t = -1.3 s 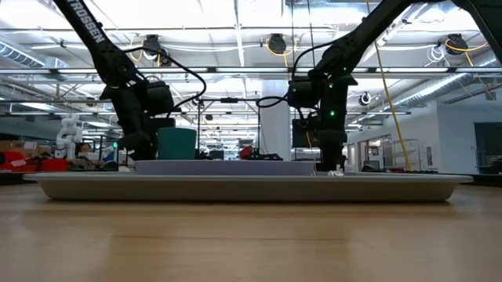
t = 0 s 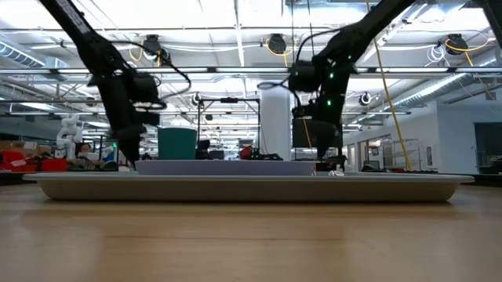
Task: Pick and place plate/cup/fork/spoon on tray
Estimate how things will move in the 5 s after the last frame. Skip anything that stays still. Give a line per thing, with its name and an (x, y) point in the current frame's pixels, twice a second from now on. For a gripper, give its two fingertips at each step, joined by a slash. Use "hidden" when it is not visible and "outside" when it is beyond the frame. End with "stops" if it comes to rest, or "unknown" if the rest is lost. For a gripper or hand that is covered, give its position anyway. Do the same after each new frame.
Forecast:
robot's left gripper: (140, 170)/(140, 170) (162, 81)/(162, 81) (168, 34)/(168, 34) (154, 21)/(154, 21) (137, 38)/(137, 38) (124, 53)/(124, 53) (114, 38)/(114, 38) (113, 51)/(113, 51) (111, 54)/(111, 54) (105, 49)/(105, 49) (110, 64)/(110, 64)
robot's right gripper: (323, 161)/(323, 161) (303, 105)/(303, 105) (304, 84)/(304, 84) (325, 98)/(325, 98) (351, 85)/(351, 85) (365, 99)/(365, 99) (365, 95)/(365, 95) (373, 85)/(373, 85) (378, 66)/(378, 66) (387, 71)/(387, 71) (399, 69)/(399, 69)

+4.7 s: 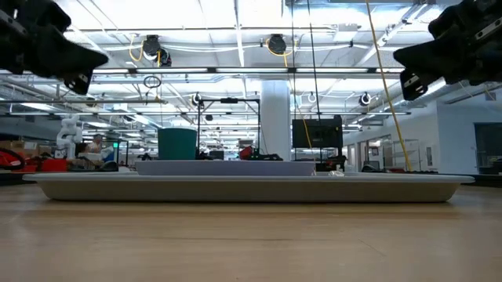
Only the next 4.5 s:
robot's left gripper: (105, 57)/(105, 57) (115, 70)/(114, 70) (107, 60)/(107, 60) stops
robot's right gripper: (395, 66)/(395, 66) (395, 76)/(395, 76) (394, 81)/(394, 81) (401, 75)/(401, 75) (394, 79)/(394, 79) stops

